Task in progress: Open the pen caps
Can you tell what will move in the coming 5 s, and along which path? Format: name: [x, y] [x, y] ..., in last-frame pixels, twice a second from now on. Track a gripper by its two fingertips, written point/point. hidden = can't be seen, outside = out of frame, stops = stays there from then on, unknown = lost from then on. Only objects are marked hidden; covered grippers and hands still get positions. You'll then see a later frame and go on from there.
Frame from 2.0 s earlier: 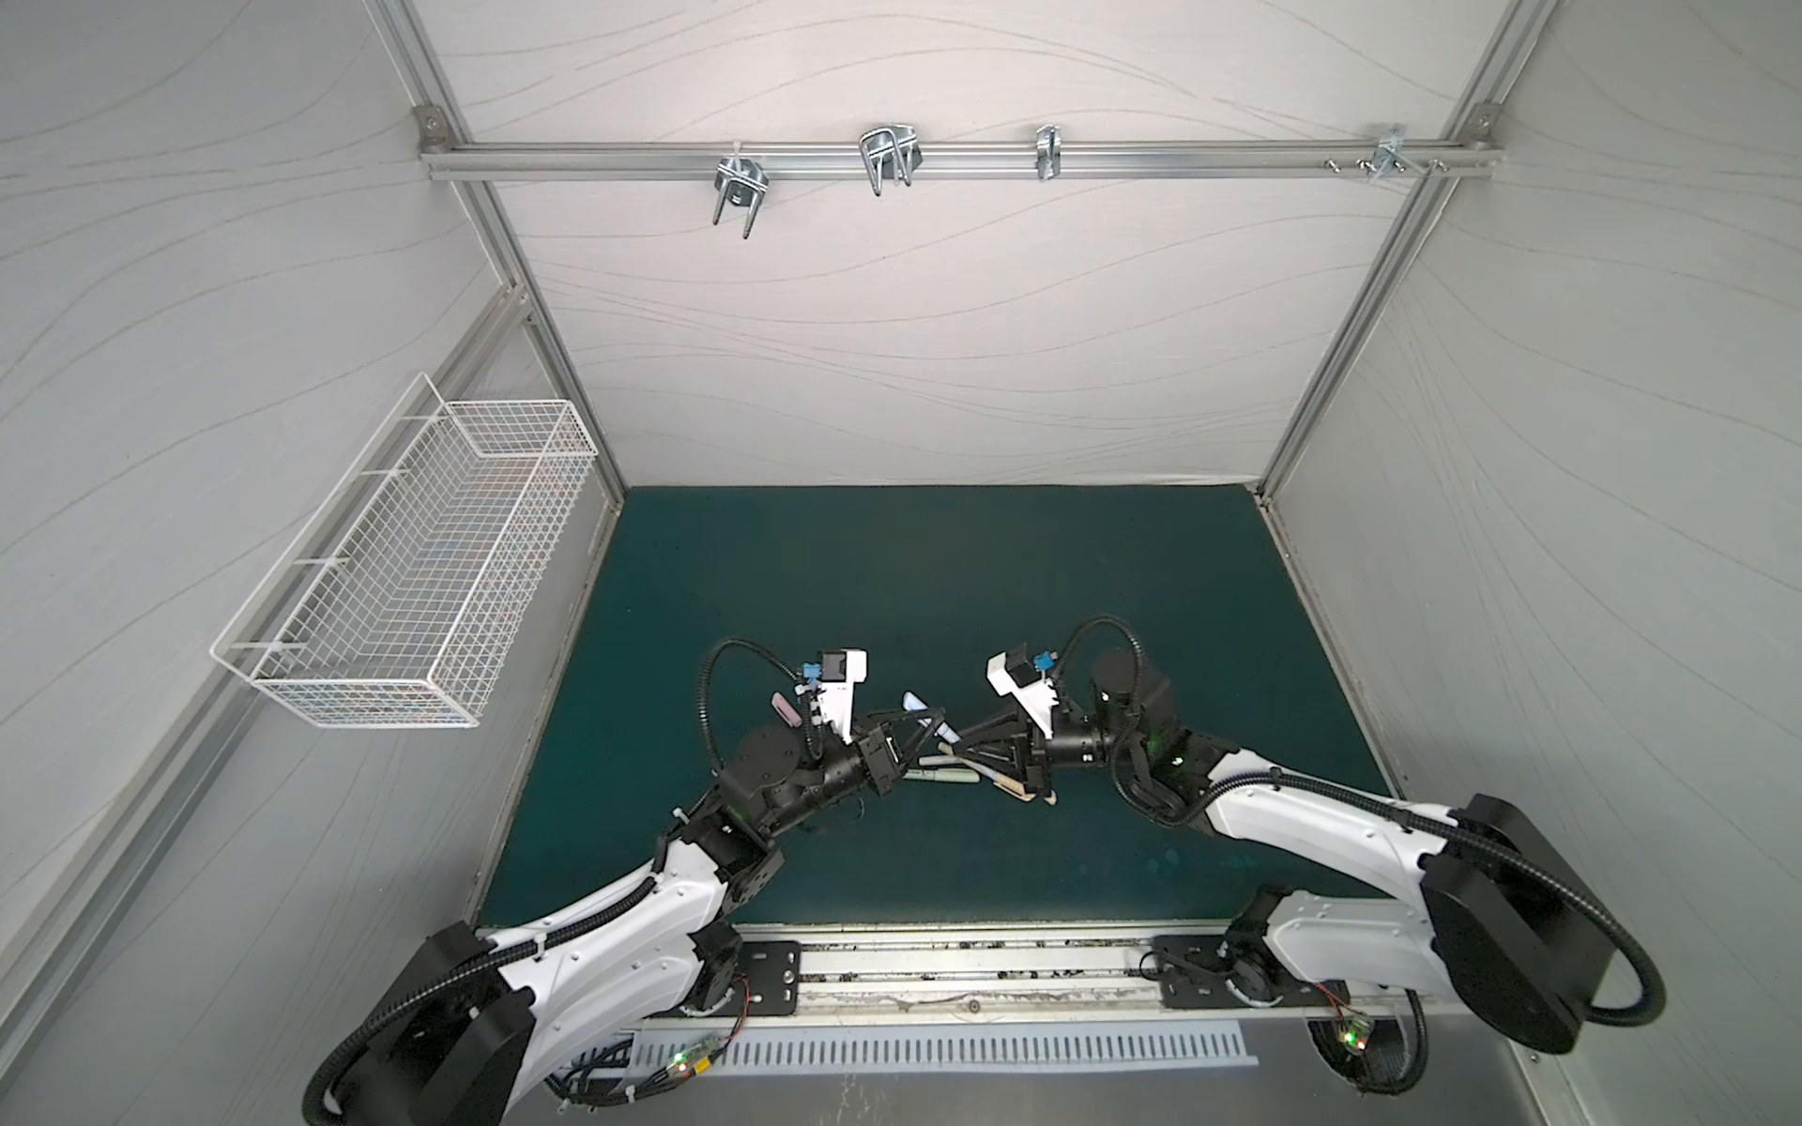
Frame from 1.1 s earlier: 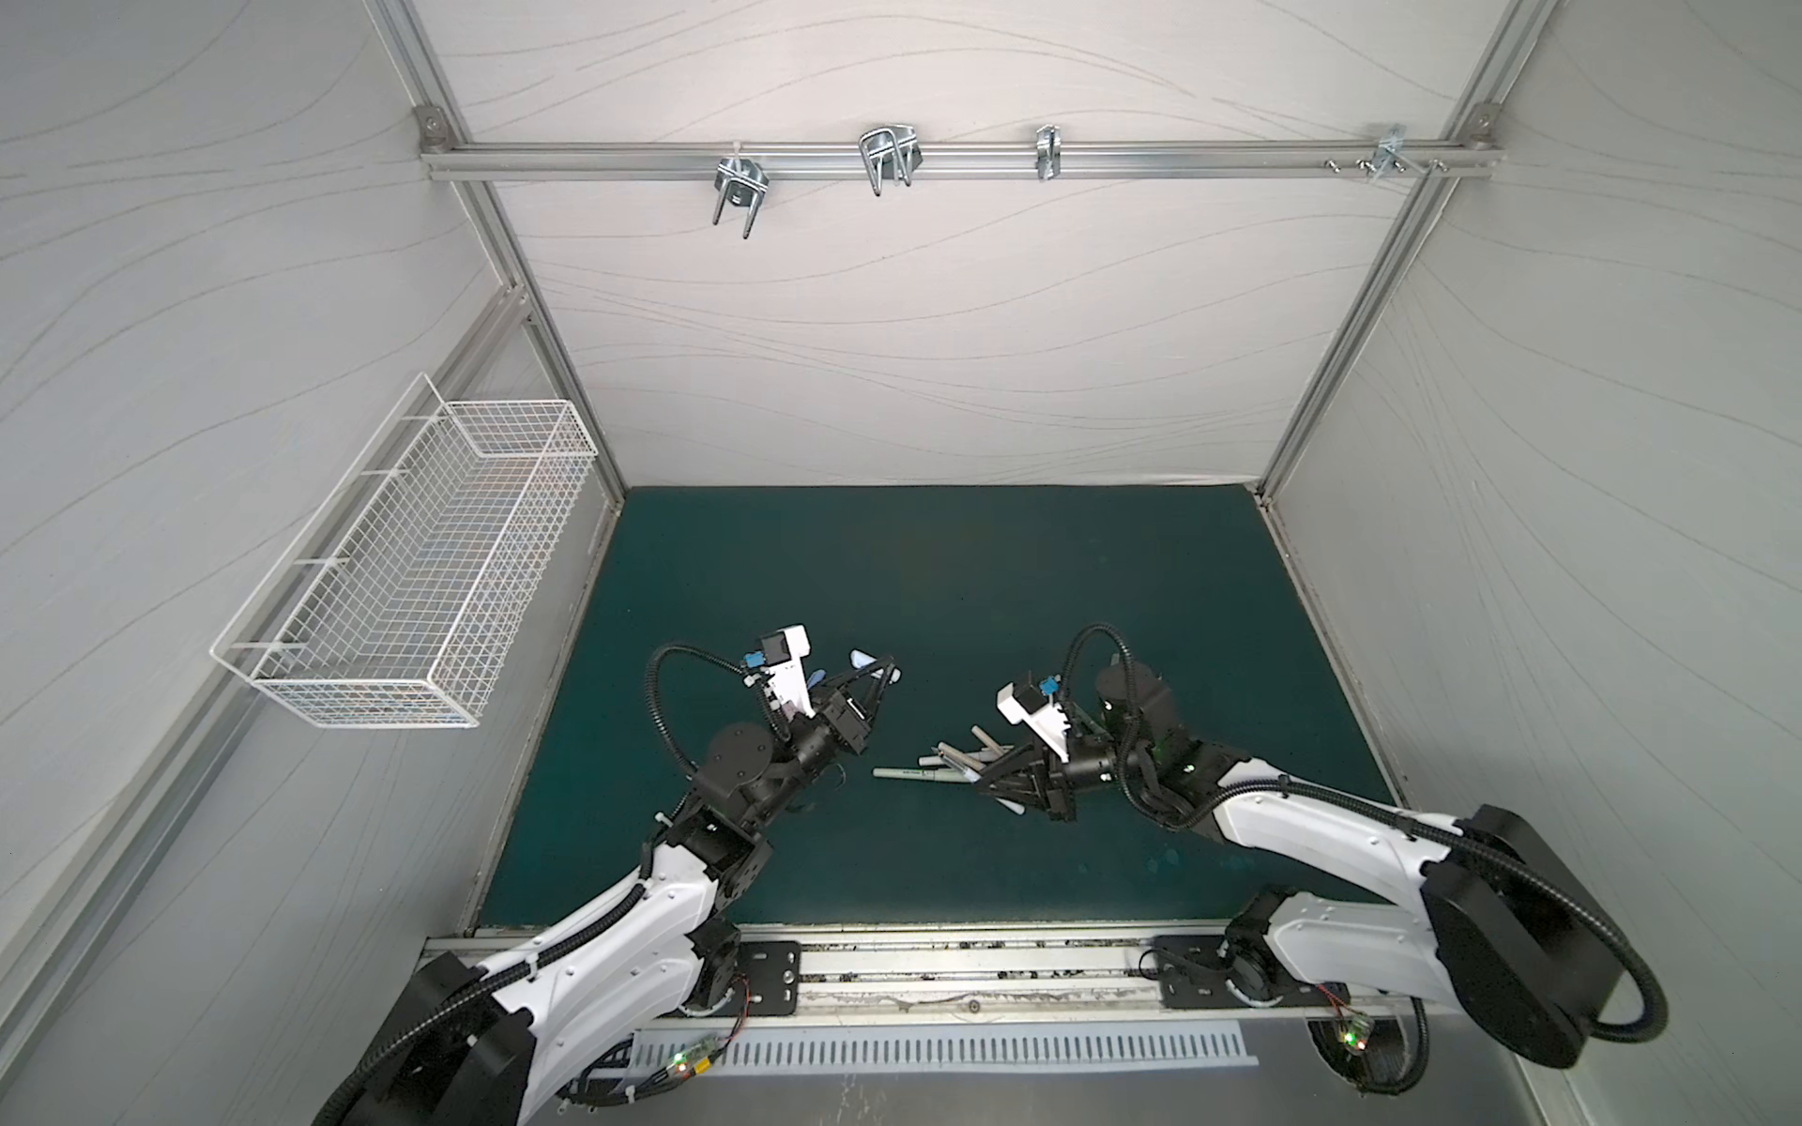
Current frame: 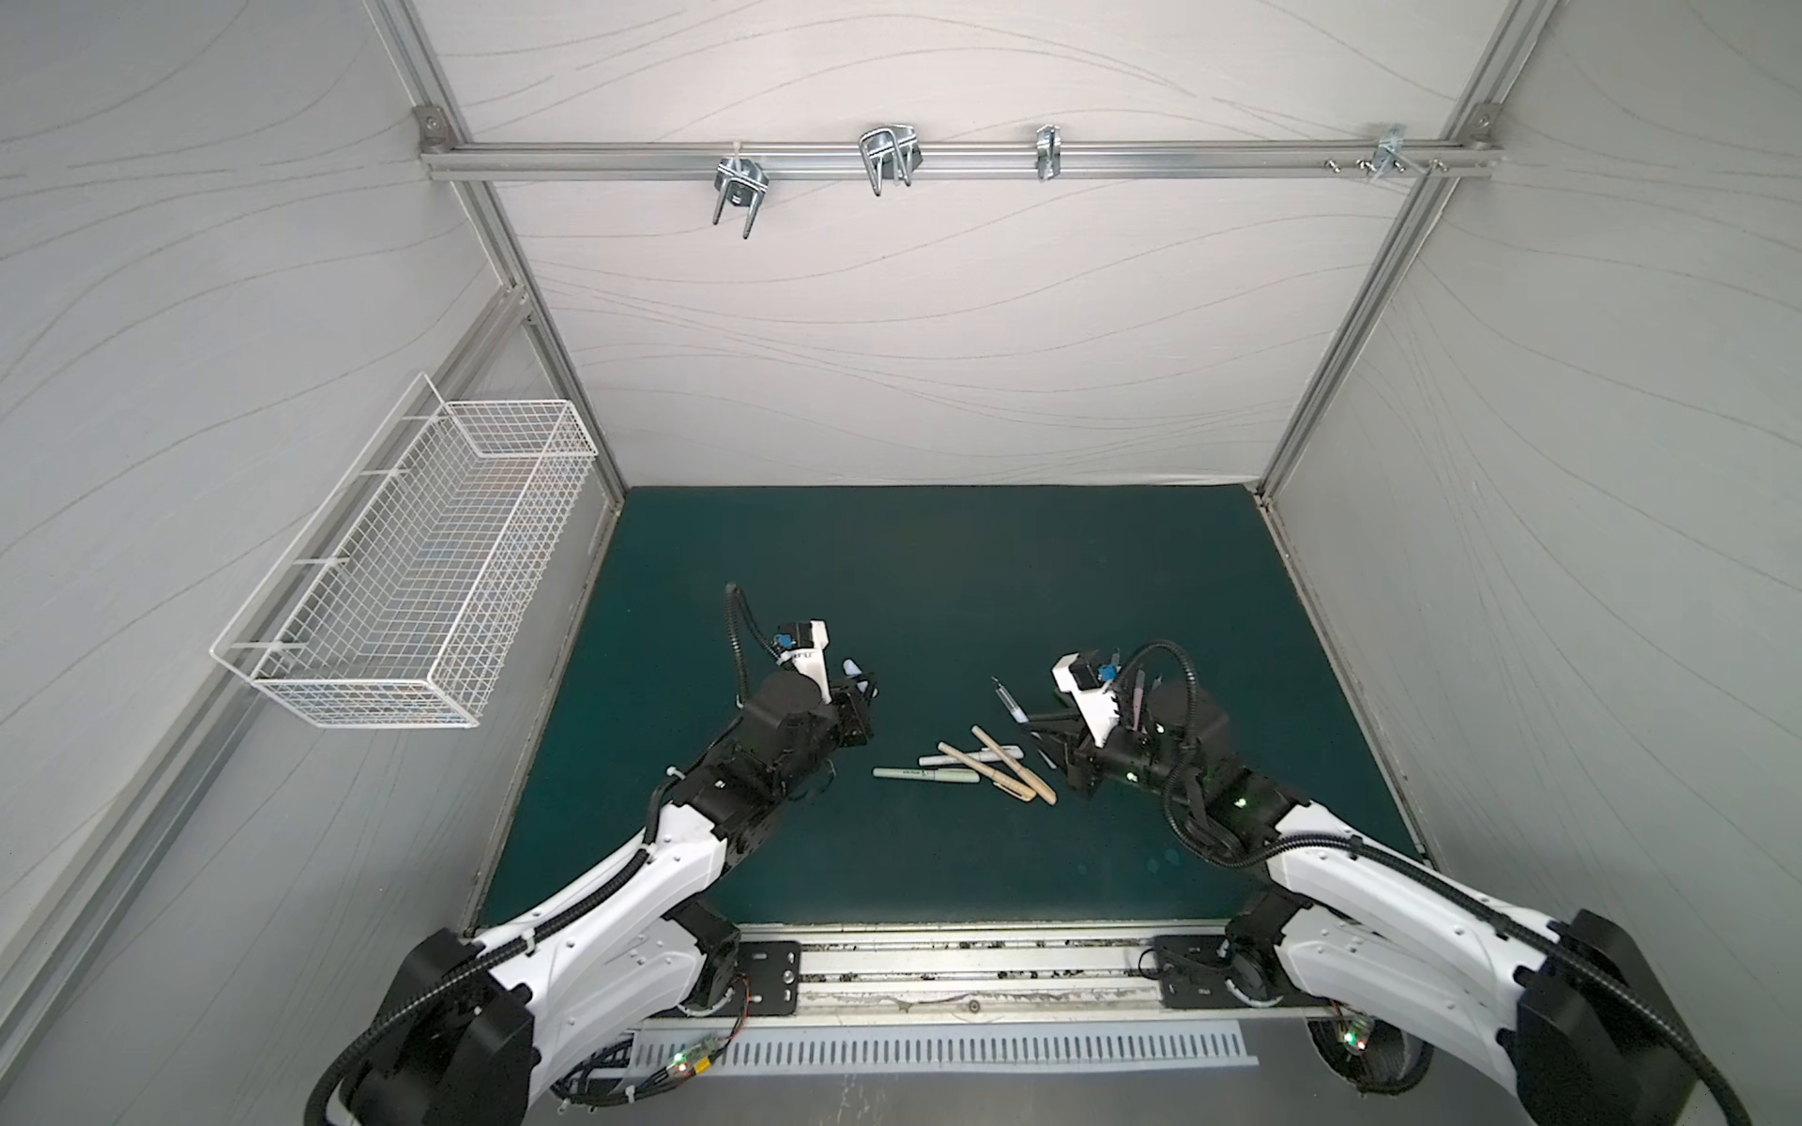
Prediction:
light blue pen body: [1017, 709] [1062, 689] [1112, 685] [1157, 705] [1189, 729] [1175, 723] stops
left gripper: [859, 678]/[873, 684] [858, 678]/[872, 681] [859, 687]/[873, 688] [858, 694]/[872, 694] [855, 695]/[871, 695] [852, 694]/[874, 694] [853, 686]/[880, 686] [919, 693]/[938, 709] [948, 705]/[965, 723] stops
right gripper: [1031, 718]/[1025, 729] [1070, 696]/[1060, 704] [1120, 691]/[1107, 695] [1163, 706]/[1150, 710] [1193, 723]/[1181, 729] [1191, 714]/[1176, 729] [1193, 698]/[1176, 718] [1119, 684]/[1105, 704] [1090, 687]/[1076, 708] [1081, 695]/[1065, 716] [1082, 705]/[1063, 723]

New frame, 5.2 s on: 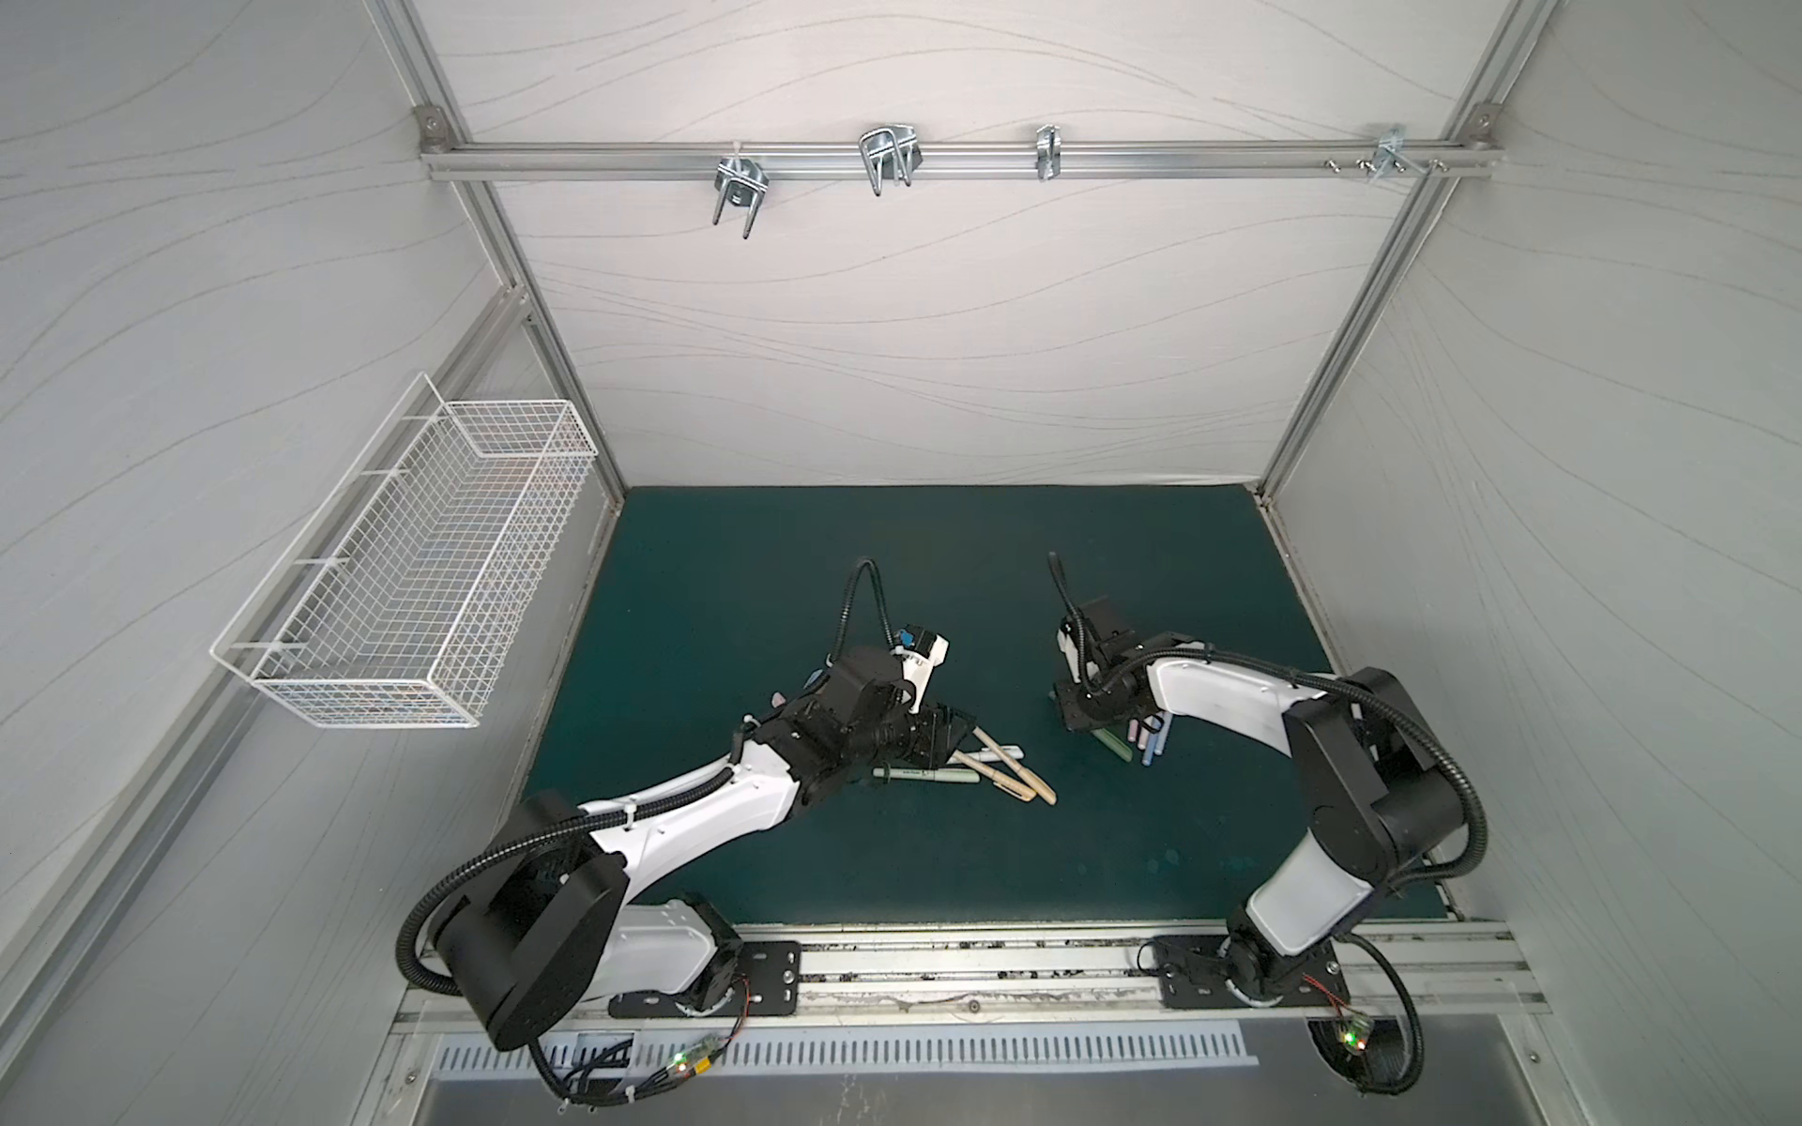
green pen body: [1084, 715] [1081, 723] [1079, 723] [1080, 723] [1078, 716] [1078, 697] [1083, 685] [1080, 682] [1067, 691] [1047, 700] [1025, 707]
green pen cap: [1115, 746] [1097, 758] [1095, 759] [1095, 758] [1087, 756] [1081, 747] [1080, 739] [1075, 735] [1061, 747] [1043, 751] [1023, 753]
left gripper: [957, 709]/[974, 726] [958, 710]/[975, 727] [965, 713]/[979, 730] [969, 715]/[983, 732] [977, 718]/[991, 736] [997, 724]/[1013, 745] [1014, 730]/[1028, 751] [1021, 736]/[1037, 756] [1041, 756]/[1053, 783] [1043, 756]/[1052, 779] [1032, 749]/[1037, 765]
right gripper: [1084, 709]/[1064, 726] [1084, 716]/[1070, 723] [1084, 718]/[1070, 723] [1084, 718]/[1070, 723] [1082, 710]/[1071, 717] [1077, 689]/[1072, 699] [1080, 677]/[1077, 688] [1080, 673]/[1077, 685] [1065, 682]/[1062, 694] [1044, 692]/[1041, 705] [1047, 692]/[1038, 712]

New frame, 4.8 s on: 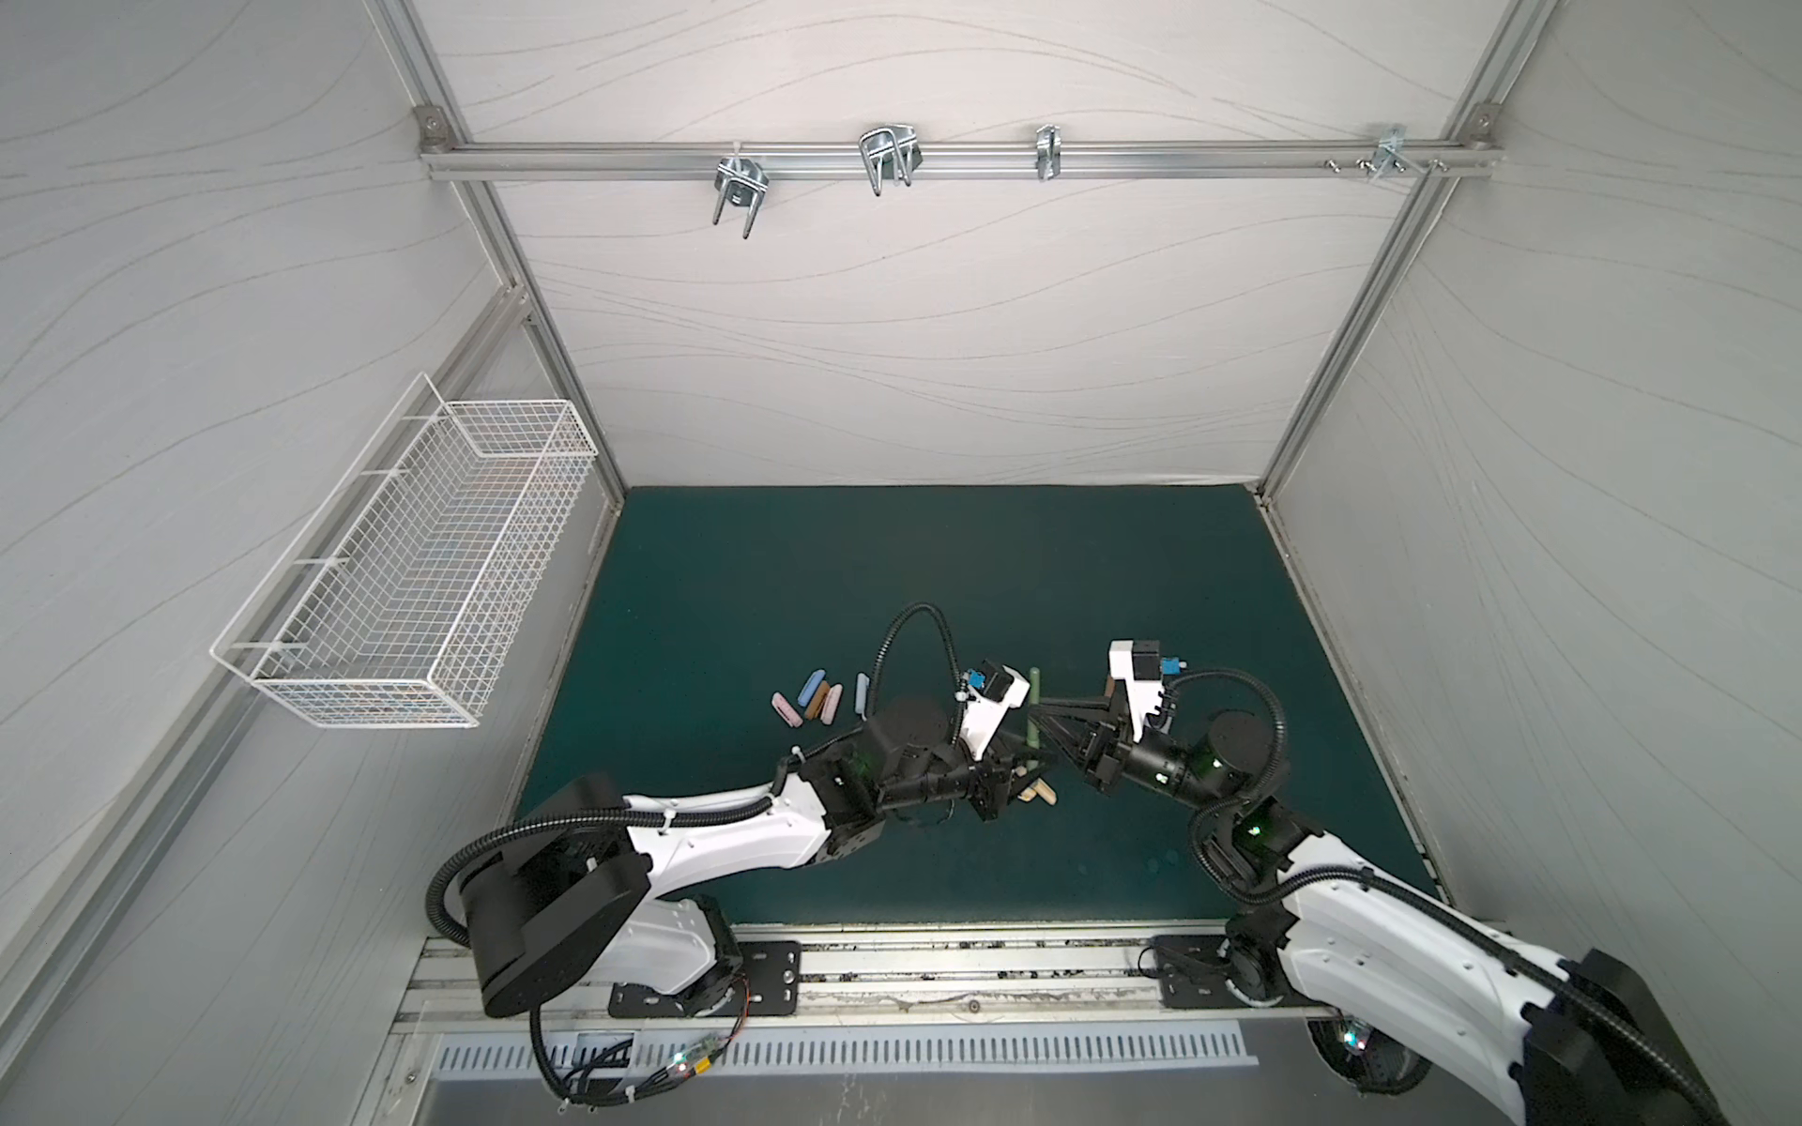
green pen body: [1033, 707] [1014, 707] [986, 698] [997, 709] [1004, 716] [1010, 720] [1020, 705] [1031, 620] [982, 647] [946, 662] [931, 668]
green pen cap: [1033, 754] [1008, 752] [977, 735] [988, 746] [1009, 753] [1009, 754] [1004, 745] [991, 631] [952, 607] [926, 606] [914, 609]
left gripper: [1042, 749]/[1048, 768] [1017, 749]/[1022, 760] [983, 729]/[991, 740] [991, 743]/[1000, 752] [1007, 755]/[1014, 766] [1011, 759]/[1017, 773] [1004, 744]/[1014, 761] [946, 653]/[937, 705] [923, 606]/[927, 632] stops
right gripper: [1031, 701]/[1028, 715] [1073, 678]/[1053, 707] [1070, 636]/[1042, 650] [1036, 676]/[1019, 707] [1022, 697]/[1015, 723] [1017, 705]/[1014, 722] [1028, 684]/[1025, 696] [1040, 611]/[1032, 622] [990, 653]/[986, 668] [956, 686]/[953, 699] [943, 700]/[940, 712]

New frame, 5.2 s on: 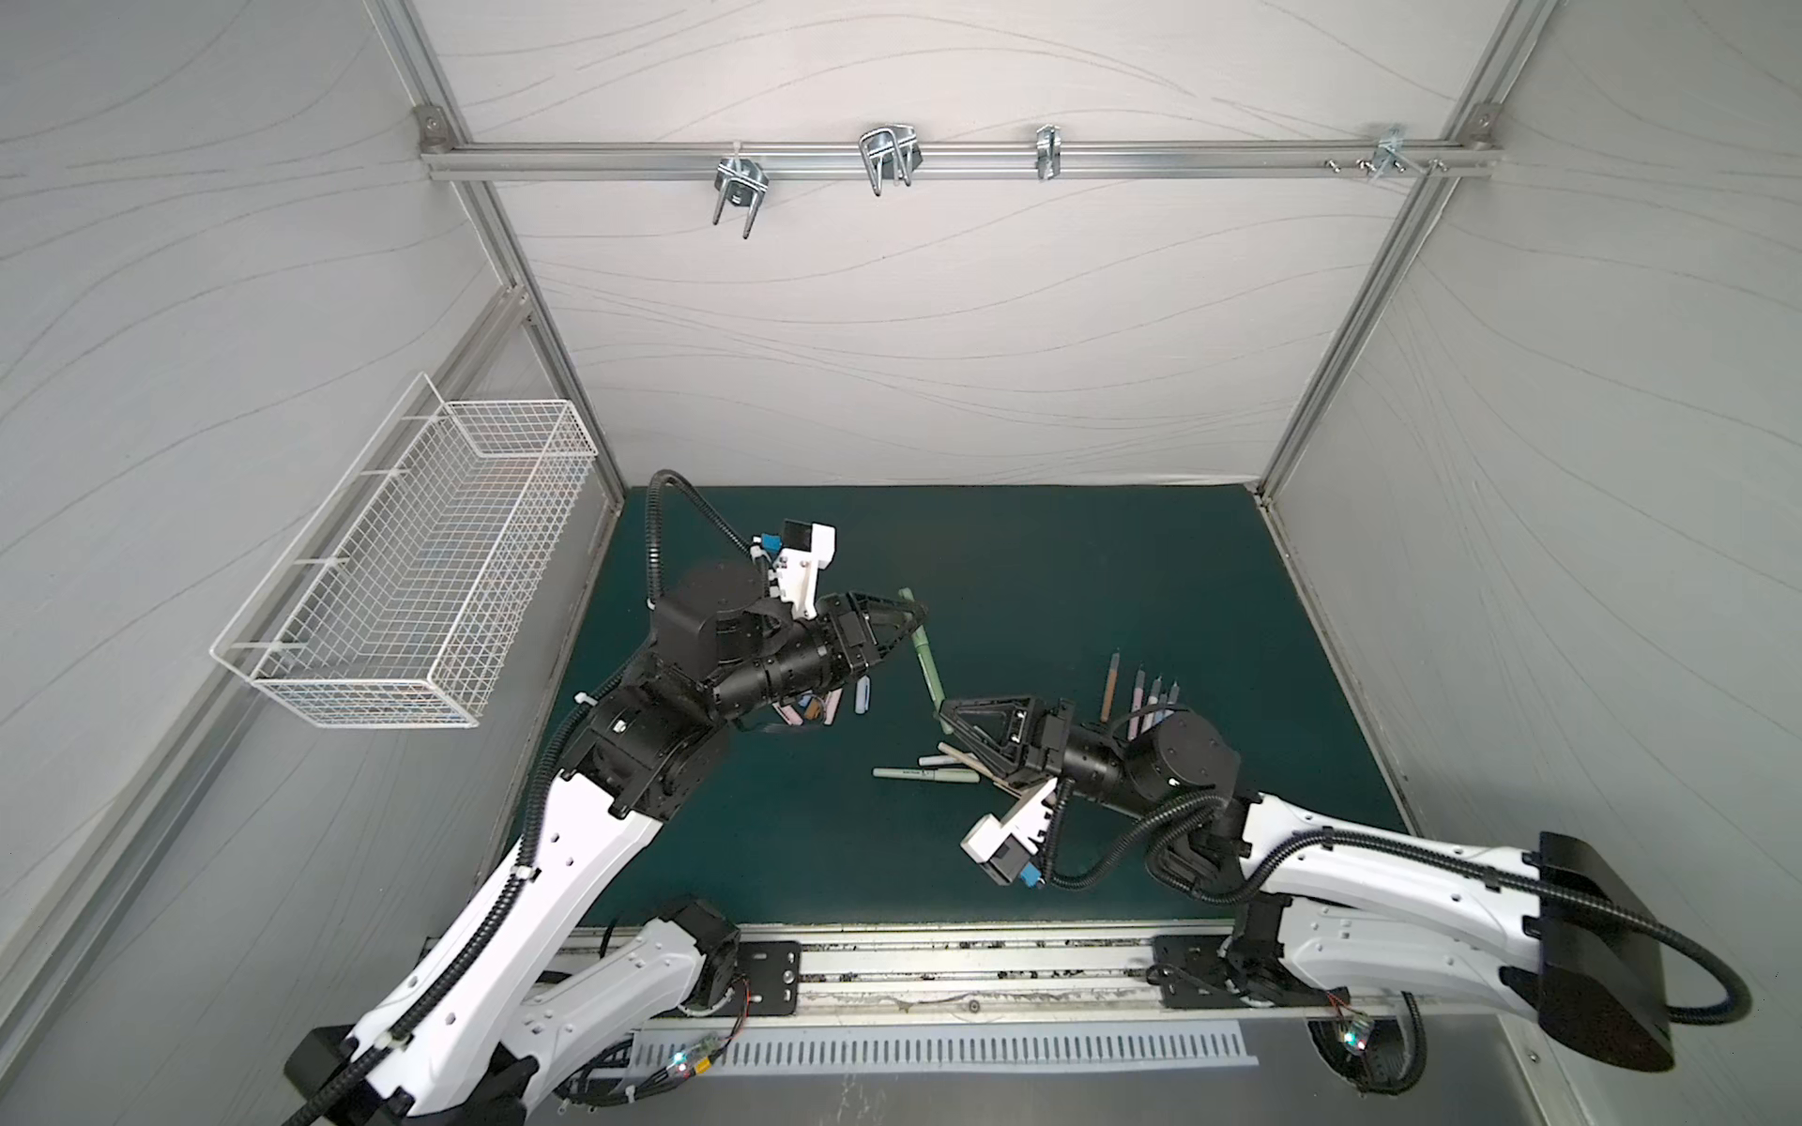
green pen body: [929, 670] [926, 676] [914, 669] [911, 670] [949, 699] [962, 714] stops
green pen cap: [912, 611] [909, 616] [892, 612] [888, 614] [934, 643] [953, 660] stops
left gripper: [915, 605]/[921, 622] [915, 608]/[921, 619] [899, 606]/[905, 618] [897, 611]/[902, 623] [946, 643]/[949, 654] [967, 660]/[970, 672] stops
right gripper: [940, 704]/[938, 715] [938, 709]/[935, 721] [992, 664]/[974, 700] [1030, 637]/[1003, 689] [999, 681]/[995, 713] [973, 700]/[973, 728] [965, 712]/[962, 738] [965, 720]/[959, 737] [973, 718]/[969, 733] [979, 713]/[974, 731] [987, 705]/[979, 730]

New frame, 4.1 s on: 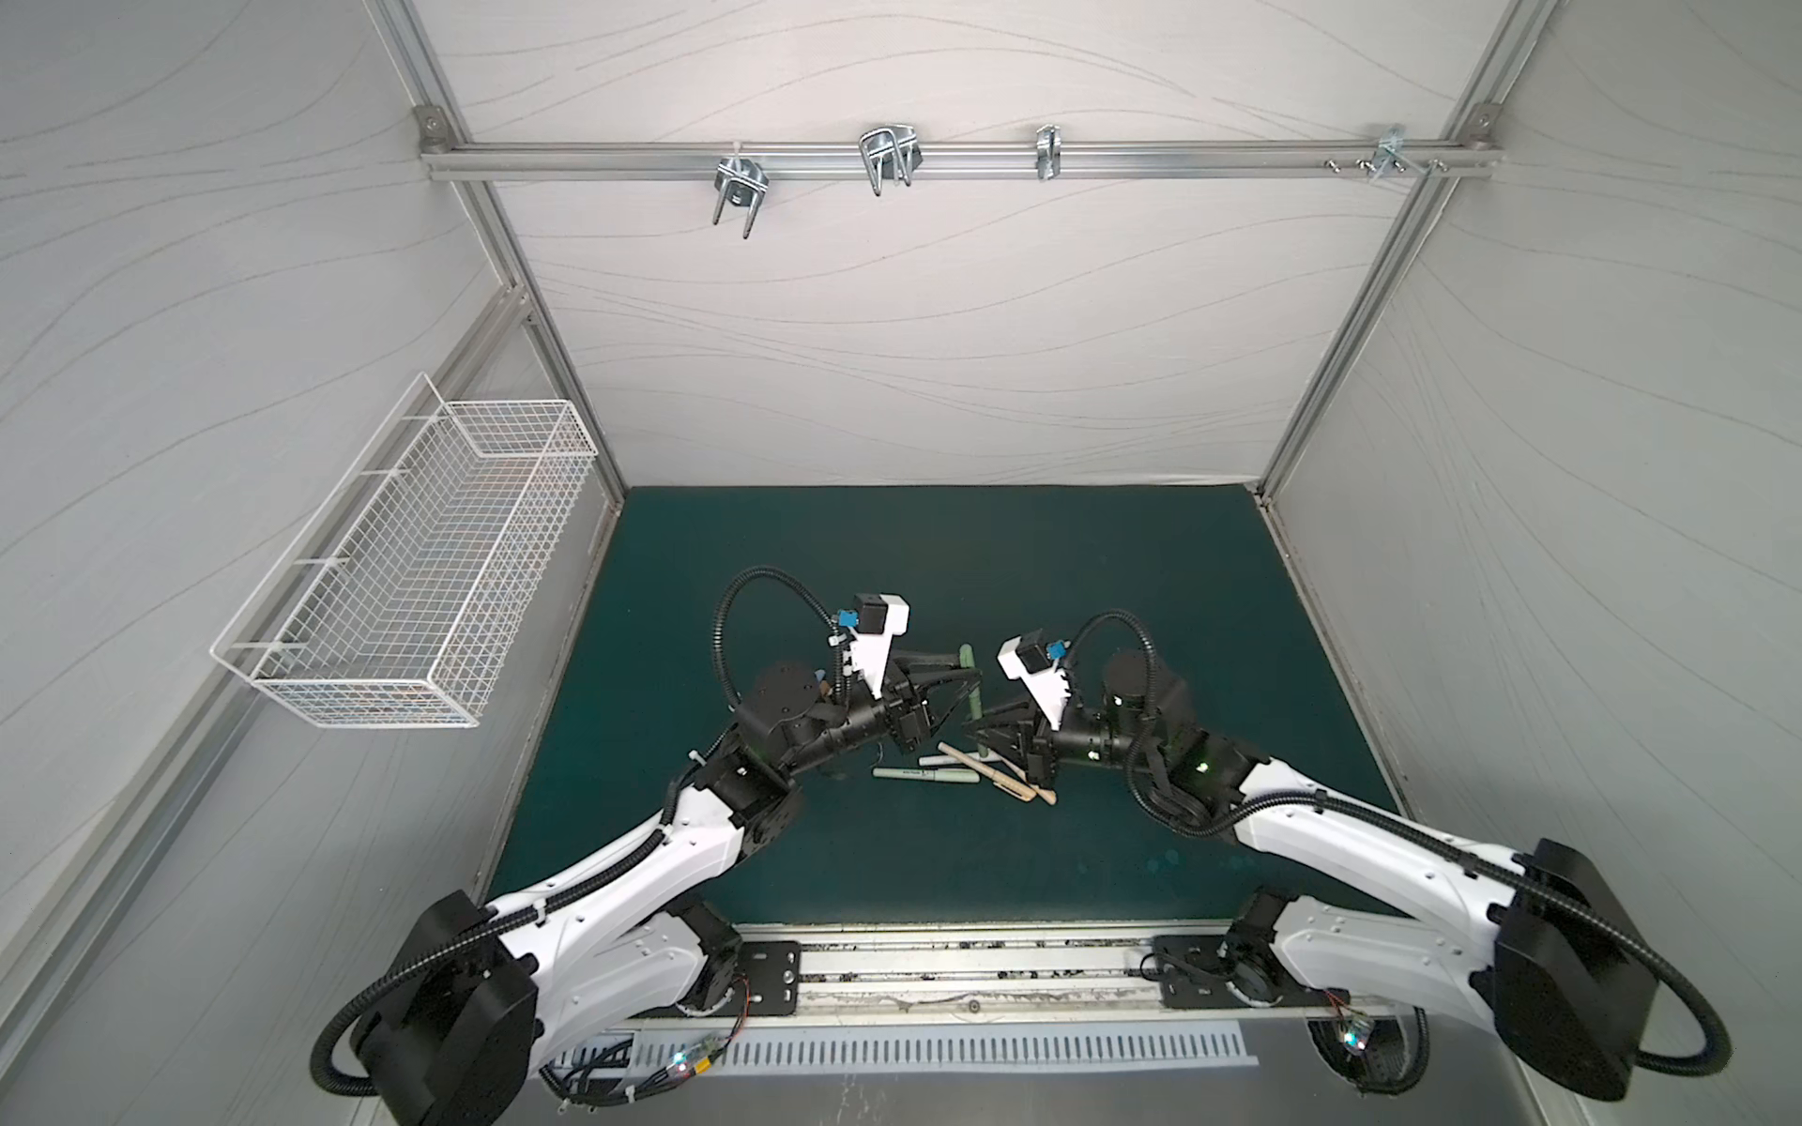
green pen body: [977, 712] [973, 714] [969, 716] [969, 719] [976, 723] [974, 723] [961, 718] [959, 715] [958, 713] [977, 698] [1027, 673]
green pen cap: [969, 664] [962, 667] [956, 671] [955, 674] [961, 679] [955, 681] [928, 681] [923, 682] [919, 684] [903, 672] [884, 653]
left gripper: [974, 667]/[977, 678] [972, 667]/[975, 678] [970, 667]/[973, 678] [974, 669]/[976, 680] [987, 673]/[987, 685] [980, 675]/[983, 687] [951, 675]/[953, 687] [943, 677]/[947, 688] [937, 678]/[942, 689] [916, 666]/[924, 678] [883, 645]/[894, 658]
right gripper: [974, 718]/[971, 732] [981, 711]/[976, 731] [989, 703]/[980, 730] [990, 701]/[980, 731] [979, 711]/[973, 737] [974, 717]/[969, 735] [961, 712]/[960, 727] [960, 711]/[960, 724] [960, 710]/[960, 721] [987, 699]/[984, 710] [1038, 676]/[1030, 687]

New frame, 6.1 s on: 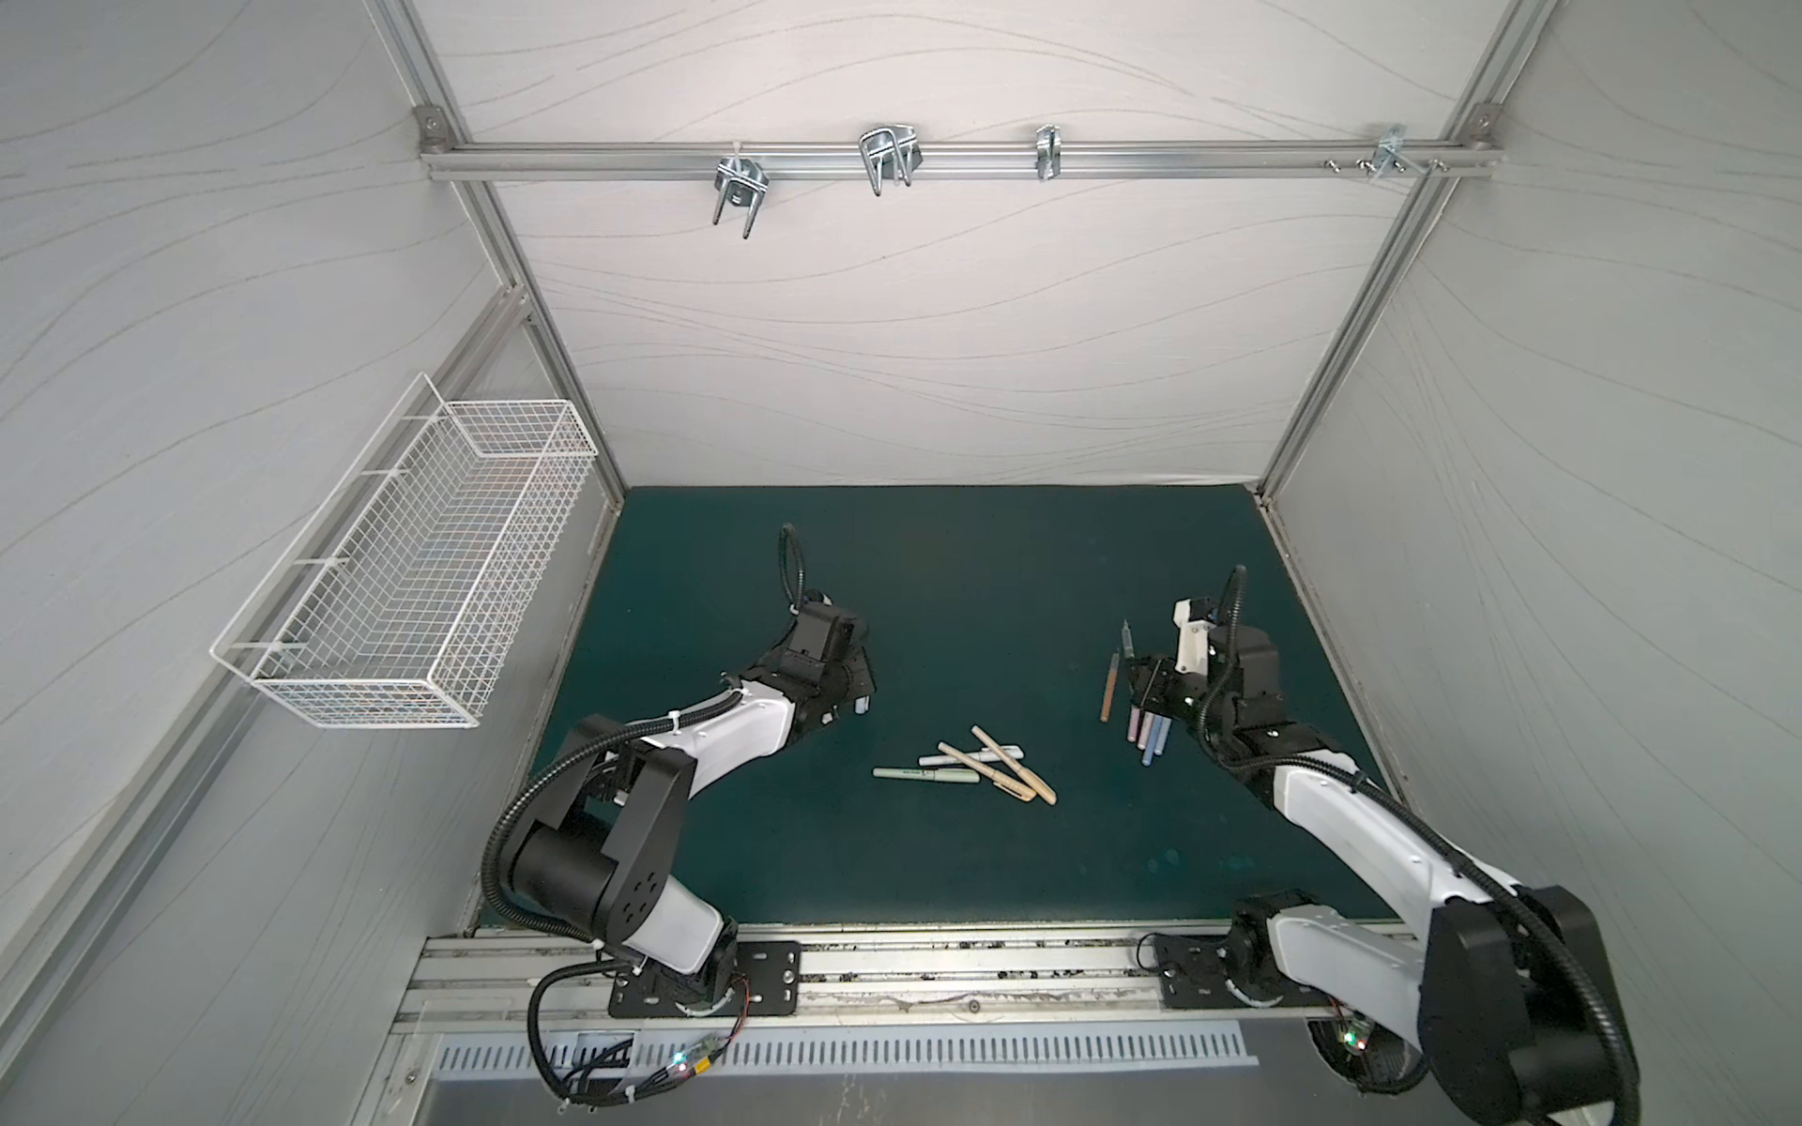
green pen body: [1129, 659] [1170, 675] [1189, 708] [1184, 713] [1180, 712] hidden hidden [1180, 712] stops
left gripper: [845, 678]/[859, 678] [840, 690]/[854, 690] [837, 692]/[855, 692] [833, 687]/[856, 687] [850, 667]/[876, 670] [885, 695]/[905, 707] [912, 720]/[928, 739] [910, 728]/[925, 748] stops
right gripper: [1137, 659]/[1123, 667] [1173, 680]/[1160, 690] [1194, 707]/[1180, 718] [1202, 700]/[1186, 716] [1199, 662]/[1180, 681] [1113, 680]/[1094, 700] [1039, 698]/[1019, 717] [1011, 710]/[991, 728] [997, 722]/[977, 736] [993, 732]/[972, 743] [991, 738]/[969, 746]

